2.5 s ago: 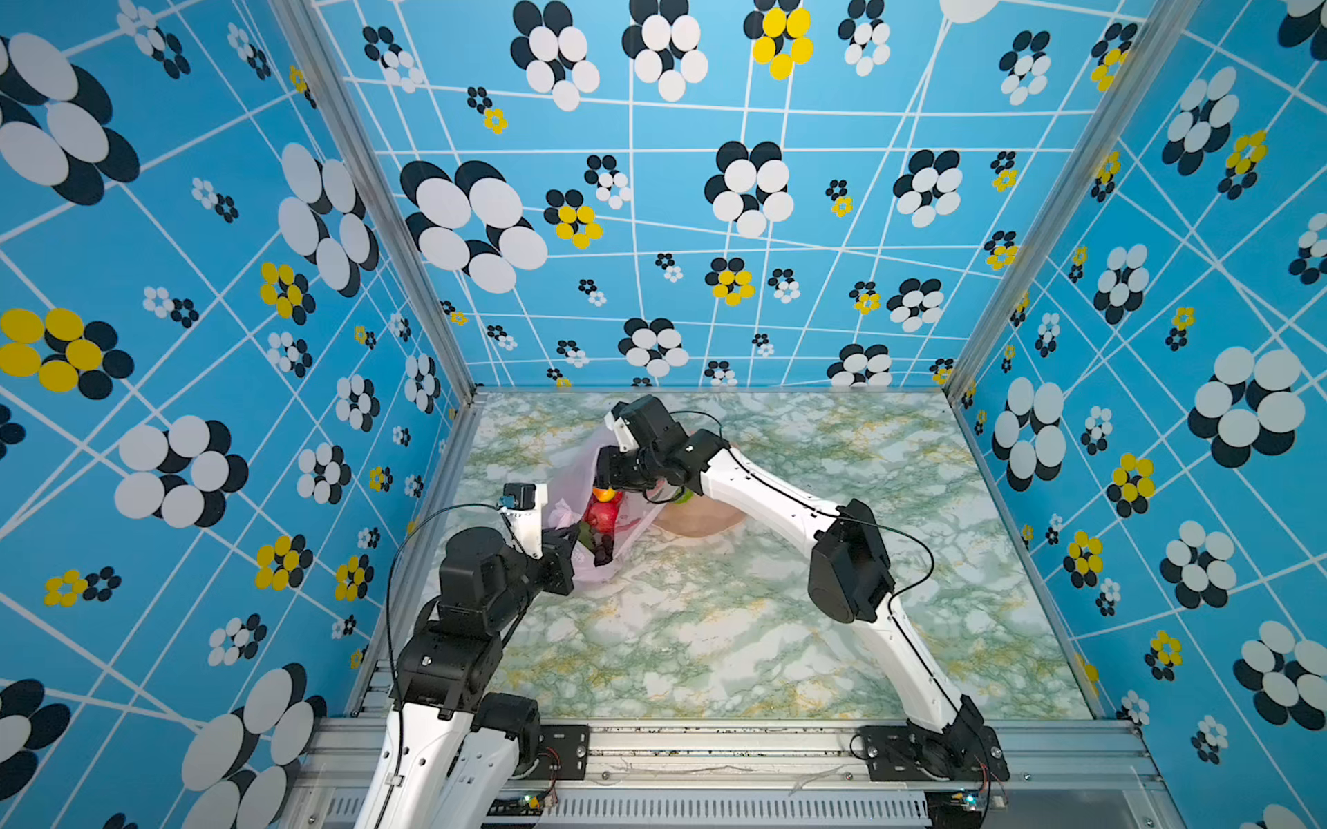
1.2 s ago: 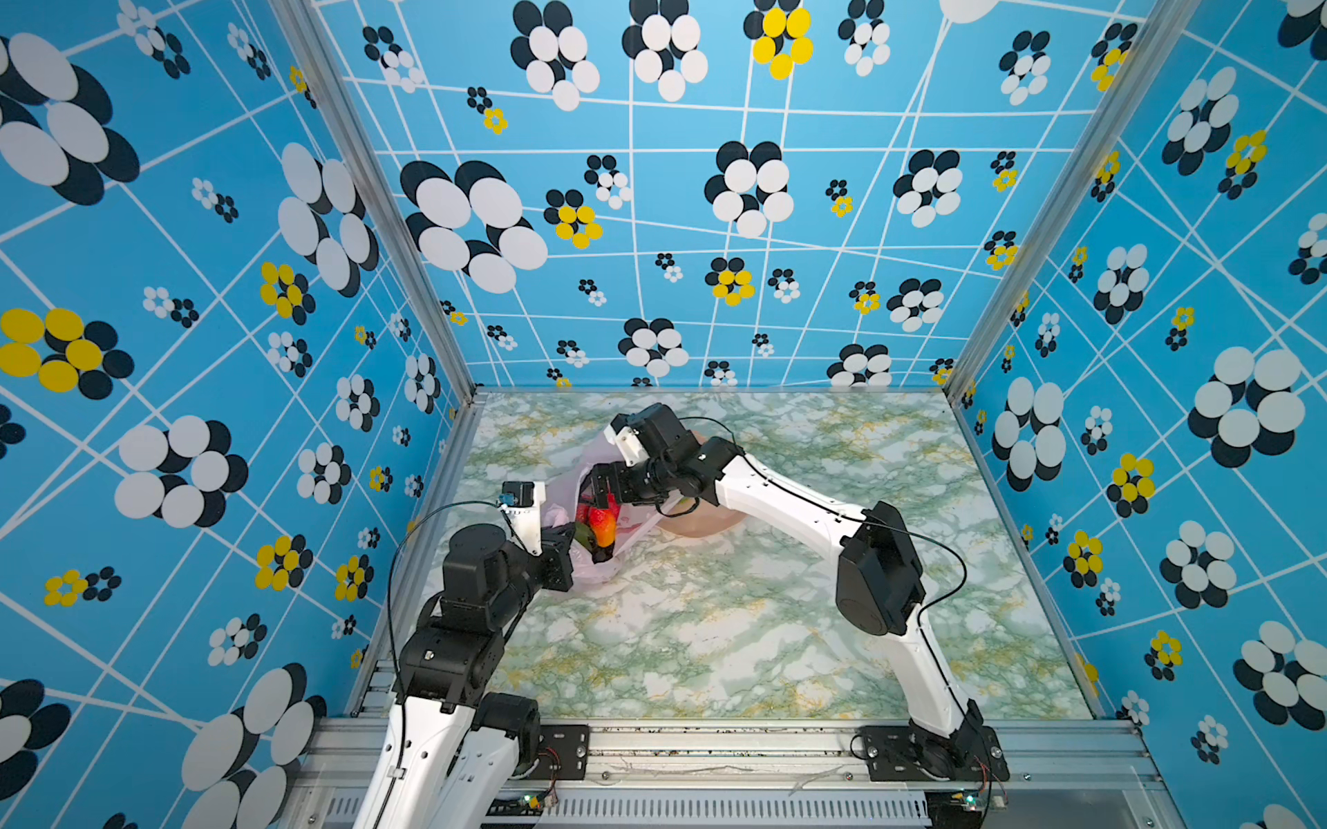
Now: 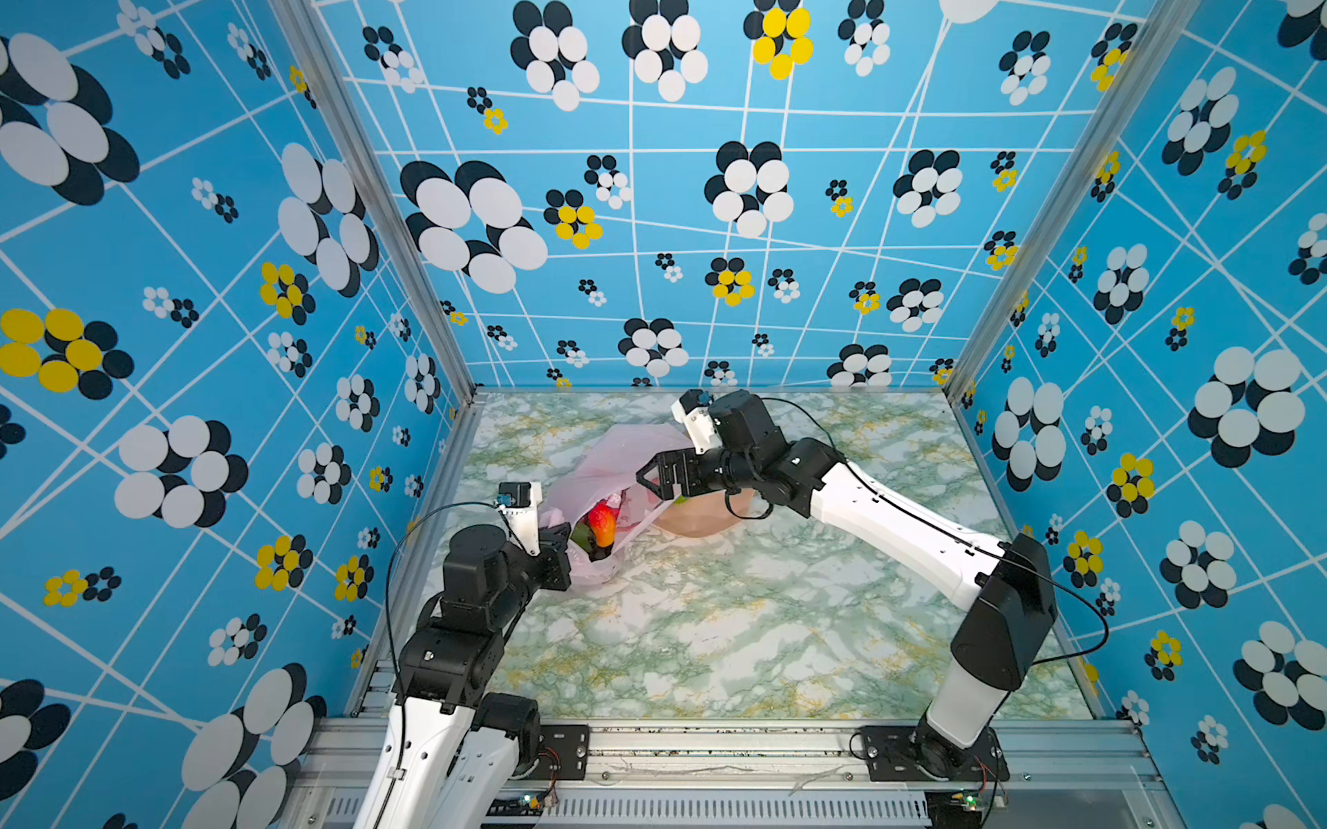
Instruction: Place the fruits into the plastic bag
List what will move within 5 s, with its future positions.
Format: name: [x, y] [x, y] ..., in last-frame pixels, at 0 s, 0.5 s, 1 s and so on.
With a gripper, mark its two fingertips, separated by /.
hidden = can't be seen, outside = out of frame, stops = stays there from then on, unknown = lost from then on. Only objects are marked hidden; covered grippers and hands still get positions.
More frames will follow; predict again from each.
robot's right gripper: [638, 477]/[681, 469] [669, 465]/[713, 457] [699, 450]/[739, 460] [681, 443]/[721, 451] [670, 449]/[711, 453] [666, 457]/[706, 461] [672, 389]/[682, 417] [712, 401]/[741, 428] [682, 452]/[719, 468] [664, 473]/[704, 482] [662, 488]/[703, 486]

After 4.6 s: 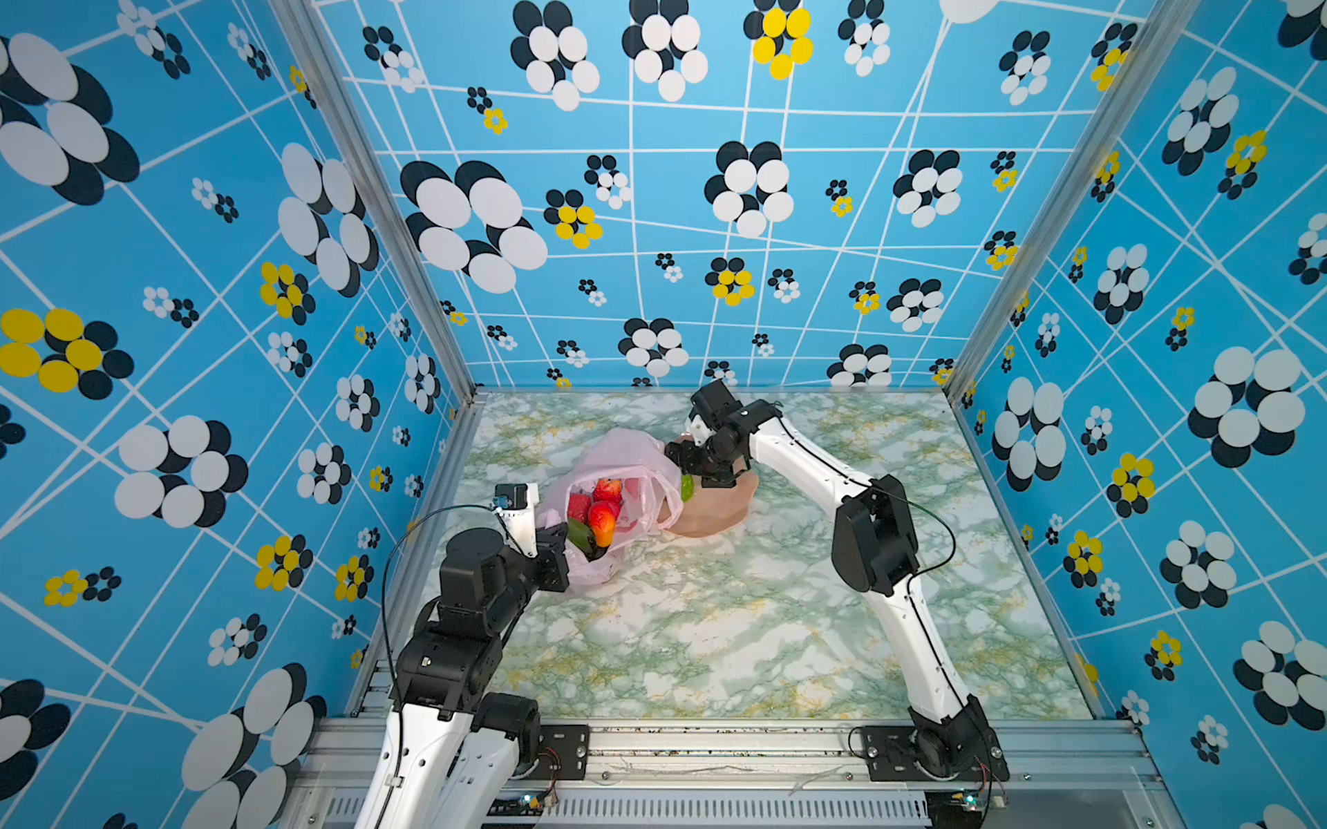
green fruit: [682, 487] [681, 486] [680, 485] [680, 485] [683, 485] [680, 484] [686, 477] [703, 458] [697, 439] [665, 475] [627, 524]
robot's right gripper: [661, 478]/[701, 484] [664, 489]/[705, 485] [672, 492]/[699, 488] [690, 466]/[714, 465] [668, 472]/[700, 470] [667, 479]/[703, 474] [668, 479]/[700, 476] [683, 463]/[713, 465] [684, 434]/[709, 442] [669, 412]/[688, 418] [616, 515]/[635, 514]

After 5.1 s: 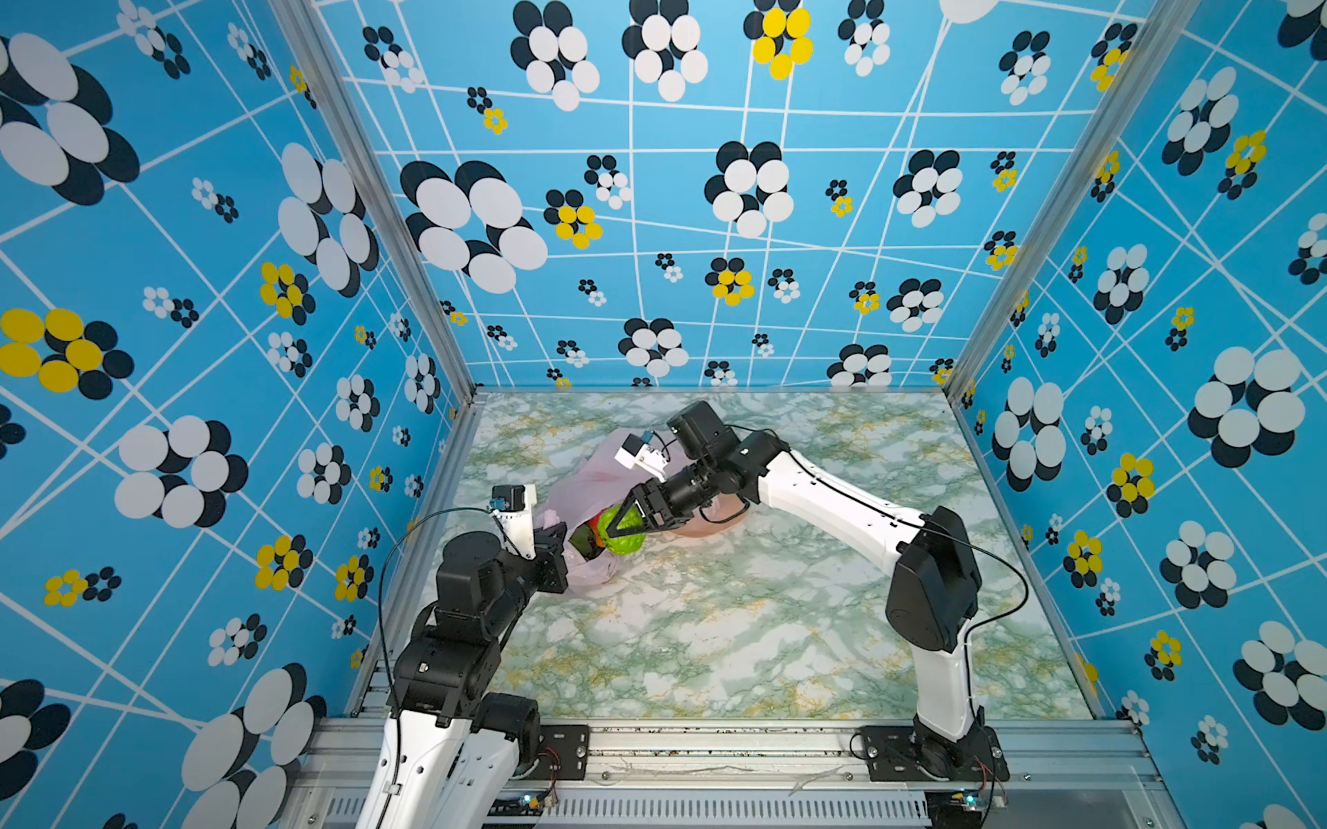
green fruit: [622, 531] [617, 529] [611, 528] [605, 526] [601, 541] stops
robot's left gripper: [566, 526]/[567, 526] [579, 530]/[580, 530] [603, 535]/[603, 535] [595, 533]/[595, 533] [592, 532]/[592, 532] [588, 533]/[588, 533] stops
robot's right gripper: [609, 533]/[629, 532] [597, 549]/[621, 550] [588, 493]/[615, 497] [583, 517]/[613, 519] [570, 521]/[610, 525] [590, 517]/[631, 510] [641, 501]/[680, 473] [693, 478]/[736, 448] [704, 498]/[736, 478] [707, 509]/[731, 497] [718, 497]/[719, 497]

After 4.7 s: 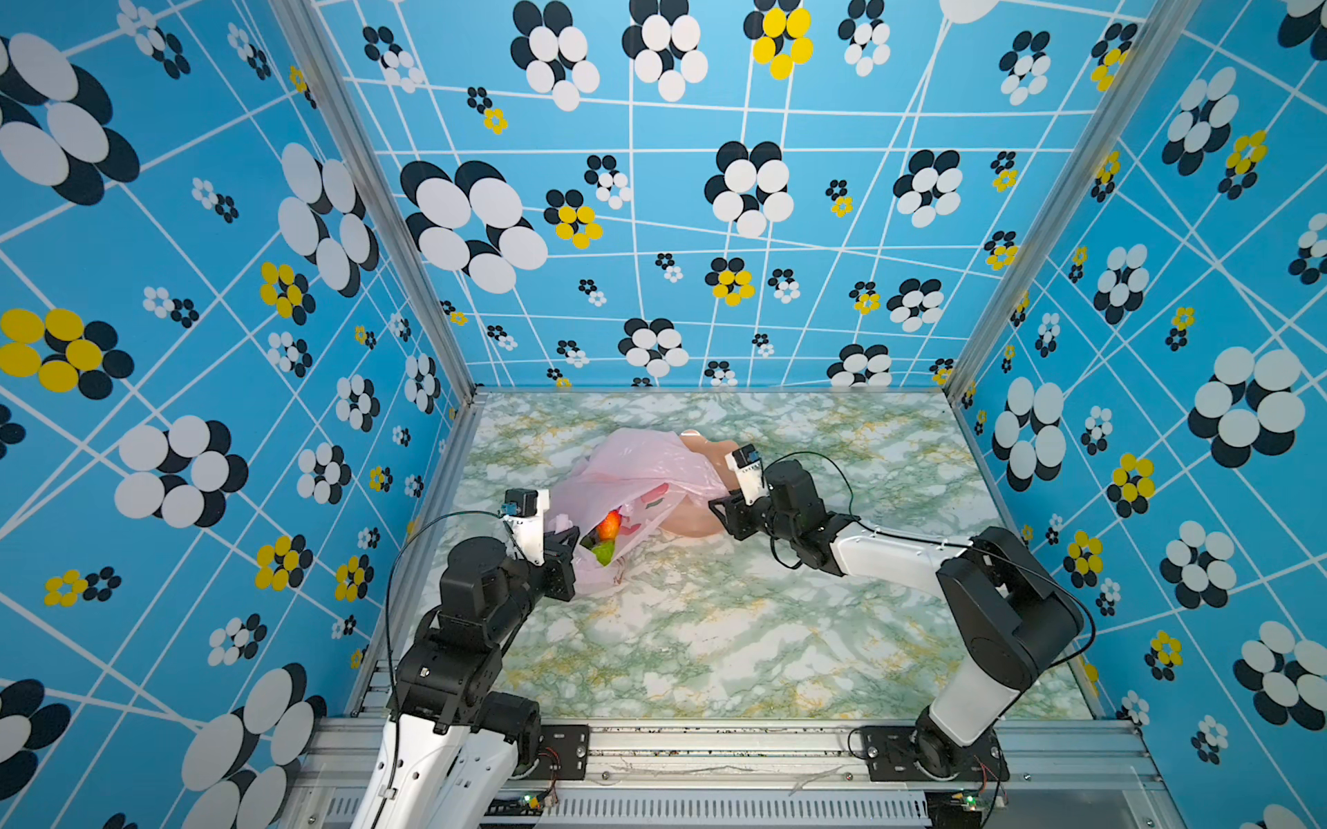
pink plastic bag: [624, 504] [624, 500] [603, 498] [592, 512] [591, 535] [589, 537] [585, 526] [577, 502] [570, 477] [607, 450] [668, 431]
green fruit: [603, 549] [603, 551] [569, 530] hidden hidden [587, 543] hidden hidden hidden hidden [624, 446]
peach scalloped plate: [690, 487] [694, 487] [705, 490] [714, 498] [721, 499] [721, 499] [721, 499] [719, 499] [717, 499] [721, 499] [757, 510]
robot's left gripper: [580, 530]/[580, 530] [579, 530]/[579, 530] [542, 511]/[542, 511] [480, 463]/[480, 463] [501, 502]/[506, 501] [493, 510]/[529, 501] [488, 472]/[488, 472] [492, 482]/[492, 482] [492, 399]/[492, 399] [521, 375]/[521, 375] [589, 392]/[590, 392]
robot's right gripper: [709, 504]/[727, 496] [718, 490]/[719, 489] [700, 392]/[701, 392] [691, 364]/[693, 363] [675, 415]/[676, 414] [668, 428]/[670, 427] [663, 408]/[664, 407] [640, 415]/[641, 414] [609, 336]/[610, 335] [680, 318]/[681, 318] [763, 324]/[764, 324]

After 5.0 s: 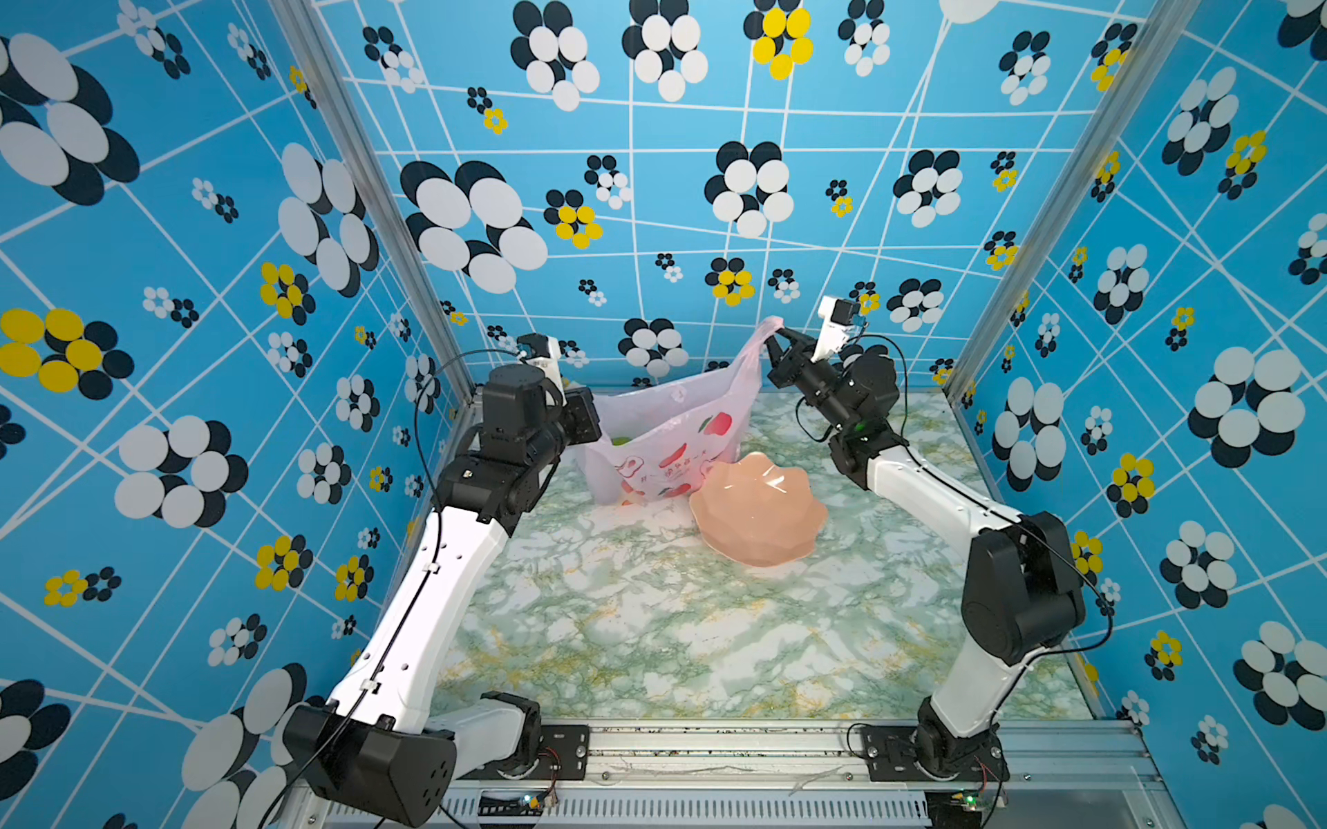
pink plastic bag: [668, 431] [685, 451] stops
green fruit: [624, 446] [642, 463] [638, 467] stops
peach scalloped plate: [757, 510] [780, 531] stops
robot's left gripper: [589, 392]/[589, 392] [611, 412]/[611, 412] [592, 414]/[630, 409] [576, 419]/[632, 414] [520, 412]/[581, 402] [434, 468]/[500, 442] [438, 520]/[496, 491] [442, 522]/[499, 495] [449, 524]/[505, 499] [458, 525]/[514, 503] [471, 529]/[524, 509]
robot's right gripper: [763, 324]/[764, 324] [776, 350]/[777, 350] [763, 366]/[784, 363] [763, 372]/[803, 364] [786, 380]/[832, 370] [830, 403]/[884, 399] [853, 452]/[908, 455] [864, 468]/[918, 474] [857, 483]/[909, 485] [853, 493]/[904, 494] [857, 504]/[909, 507]

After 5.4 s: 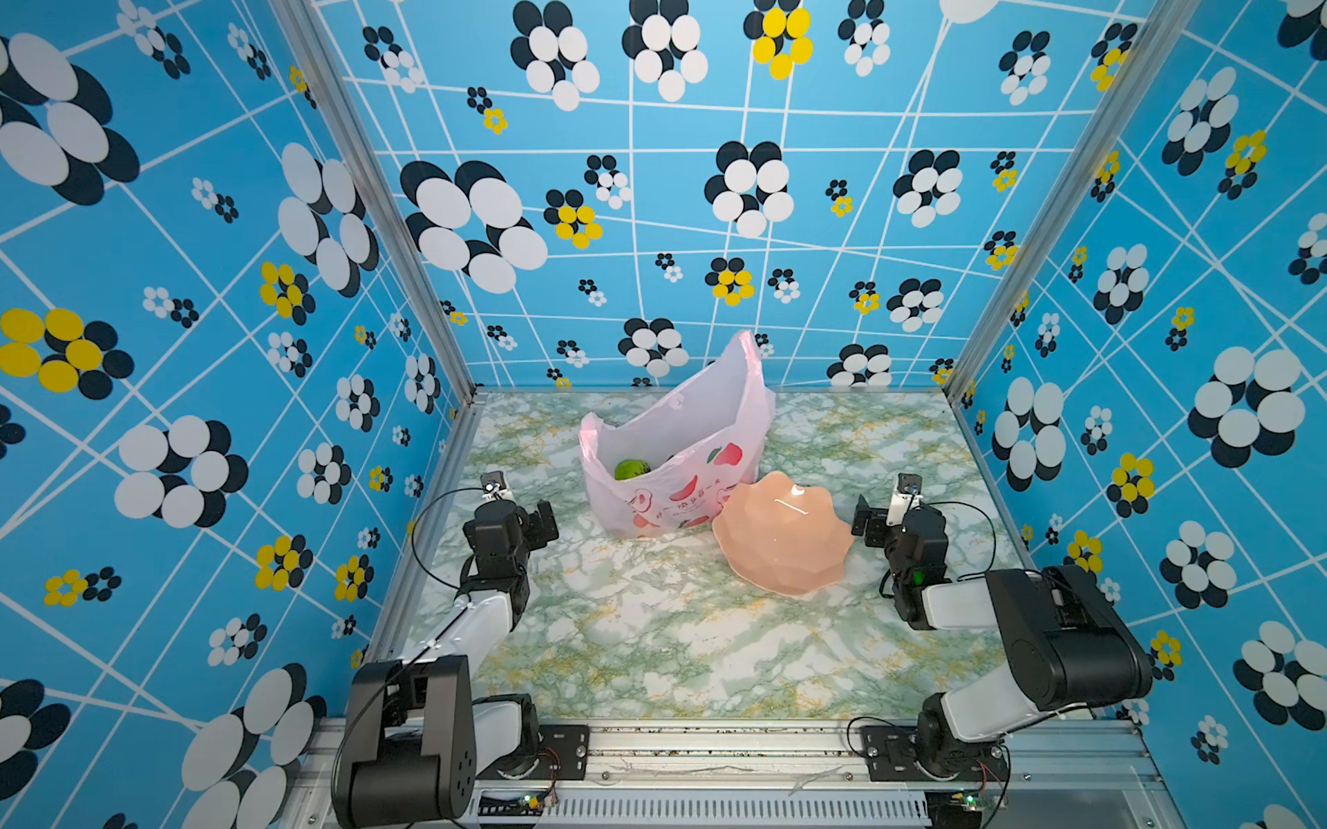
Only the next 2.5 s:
robot's left gripper: [488, 514]/[539, 501] [499, 502]/[549, 492] [532, 501]/[580, 500] stops

